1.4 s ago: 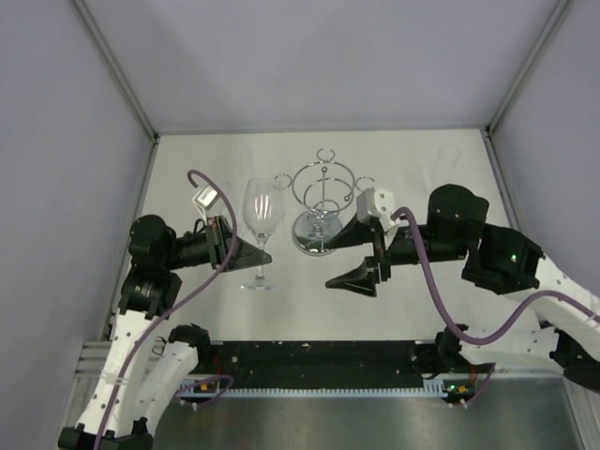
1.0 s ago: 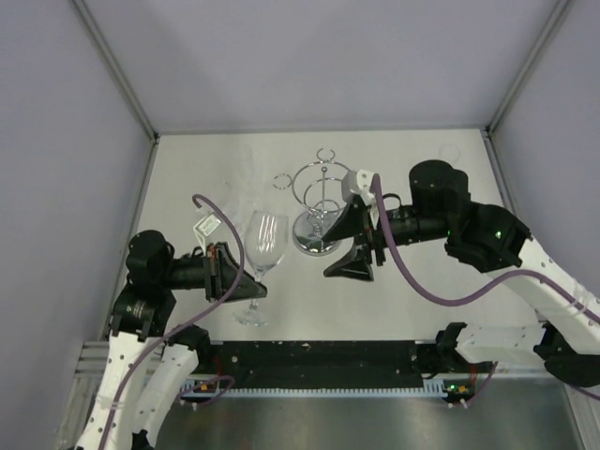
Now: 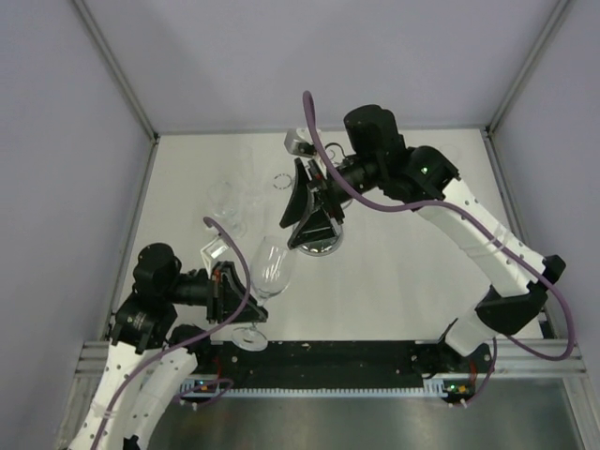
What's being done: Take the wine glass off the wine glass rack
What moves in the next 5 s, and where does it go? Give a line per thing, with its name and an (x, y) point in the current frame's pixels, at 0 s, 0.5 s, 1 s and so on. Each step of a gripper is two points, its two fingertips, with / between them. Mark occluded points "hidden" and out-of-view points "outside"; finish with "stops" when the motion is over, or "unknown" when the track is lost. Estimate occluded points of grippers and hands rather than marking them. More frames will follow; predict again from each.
clear wine glass: (265, 285) (266, 284) (268, 282) (268, 283) (270, 286) (282, 296) (306, 288) (351, 255) (397, 220) (414, 197) (410, 194)
robot's left gripper: (268, 314)/(267, 315) (268, 313)/(268, 315) (269, 311)/(269, 313) (269, 312)/(269, 313) (269, 313)/(268, 314) (271, 297)/(272, 304) (271, 289)/(275, 295) (268, 277)/(275, 285) (265, 273)/(276, 284) (260, 273)/(275, 287) (259, 274)/(274, 288)
robot's right gripper: (288, 244)/(281, 226) (290, 253)/(284, 237) (289, 256)/(285, 249) (290, 264)/(285, 258) (289, 268)/(289, 268) (296, 286)/(295, 285) (317, 278)/(317, 277) (354, 250)/(355, 250) (393, 211)/(394, 211) (411, 184)/(412, 184) (404, 182)/(405, 182)

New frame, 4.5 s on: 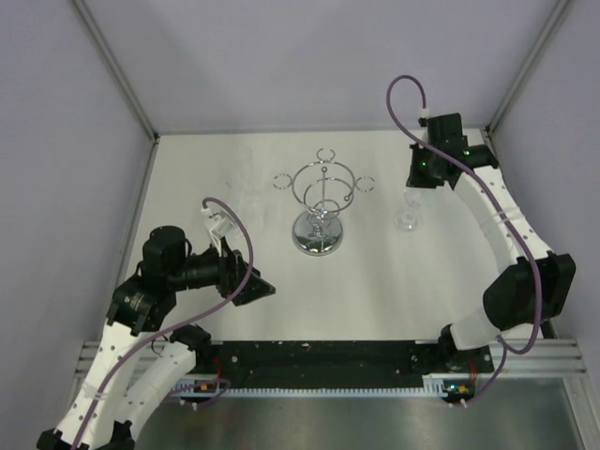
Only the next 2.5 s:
robot's left gripper: (260, 273)/(275, 287) (259, 274)/(274, 288) (259, 274)/(275, 288) (260, 274)/(275, 288) (255, 265)/(273, 277) (234, 243)/(259, 249)
robot's right gripper: (410, 184)/(410, 184) (403, 182)/(404, 182) (400, 181)/(403, 181) (395, 179)/(407, 180) (395, 149)/(430, 151) (387, 151)/(423, 153)

